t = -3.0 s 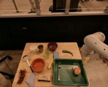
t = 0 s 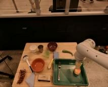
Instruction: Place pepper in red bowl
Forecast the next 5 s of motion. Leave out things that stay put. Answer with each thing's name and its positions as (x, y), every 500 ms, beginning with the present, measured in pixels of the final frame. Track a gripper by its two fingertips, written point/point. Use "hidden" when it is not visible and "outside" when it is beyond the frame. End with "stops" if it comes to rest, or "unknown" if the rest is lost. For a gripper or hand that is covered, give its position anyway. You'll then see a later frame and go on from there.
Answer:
robot's right gripper: (77, 68)/(74, 56) (78, 66)/(76, 54) (81, 61)/(81, 49) (77, 60)/(77, 48) (76, 58)/(76, 47) (74, 56)/(75, 45) (73, 57)/(73, 46) (72, 57)/(72, 47) (71, 57)/(72, 47) (70, 58)/(70, 48) (69, 58)/(69, 48)

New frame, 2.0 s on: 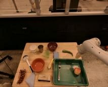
robot's right gripper: (76, 58)/(76, 47) (74, 56)/(75, 45) (73, 57)/(73, 46) (72, 57)/(72, 47) (71, 57)/(72, 47) (70, 58)/(70, 48) (69, 58)/(69, 48) (68, 58)/(68, 49) (67, 59)/(68, 49) (67, 59)/(67, 50) (67, 59)/(67, 50)

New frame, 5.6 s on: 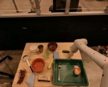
green chili pepper: (68, 52) (66, 52) (65, 52) (63, 52) (62, 52) (60, 52) (59, 52) (57, 52) (56, 52) (54, 52) (51, 54)
robot's right gripper: (68, 57)/(69, 48) (69, 57)/(70, 48) (67, 57)/(68, 49) (67, 56)/(68, 50) (67, 54)/(67, 53) (67, 52)/(67, 51) (65, 51)/(65, 50) (62, 51)/(62, 50) (58, 51)/(58, 50) (54, 52)/(54, 51) (50, 54)/(50, 53)

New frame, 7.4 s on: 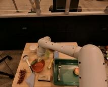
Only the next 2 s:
robot's right gripper: (38, 61)/(37, 60) (37, 62)/(36, 61) (37, 62)/(36, 61) stops

